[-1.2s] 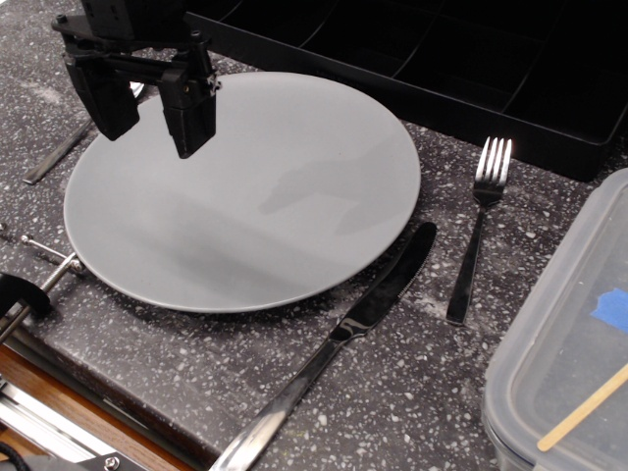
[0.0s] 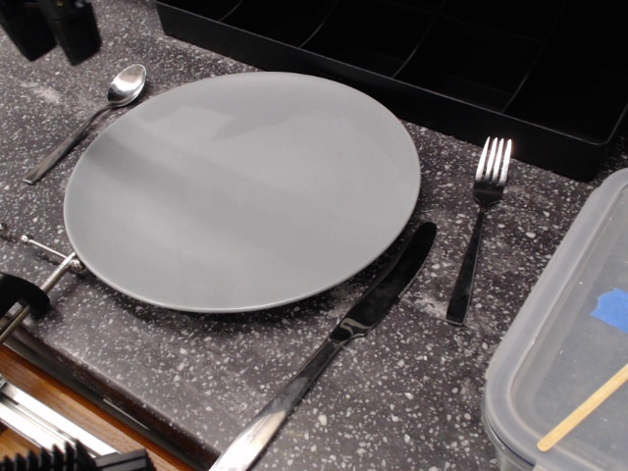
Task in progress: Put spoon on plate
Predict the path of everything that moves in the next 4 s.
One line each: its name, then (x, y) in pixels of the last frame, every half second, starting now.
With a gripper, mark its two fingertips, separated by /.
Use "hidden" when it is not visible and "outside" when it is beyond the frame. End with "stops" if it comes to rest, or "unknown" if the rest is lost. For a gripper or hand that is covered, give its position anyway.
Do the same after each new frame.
small metal spoon: (95, 115) (95, 115) (95, 115) (94, 115) (89, 113) (84, 112) (80, 112) (109, 50) (155, 36)
black robot gripper: (40, 54)/(84, 59) (23, 56)/(60, 59) (35, 78)/(73, 86) (47, 95)/(84, 106) (54, 107)/(83, 115) (61, 120)/(83, 125) (68, 124)/(80, 126) (100, 59)/(113, 60) (145, 44)/(158, 45)

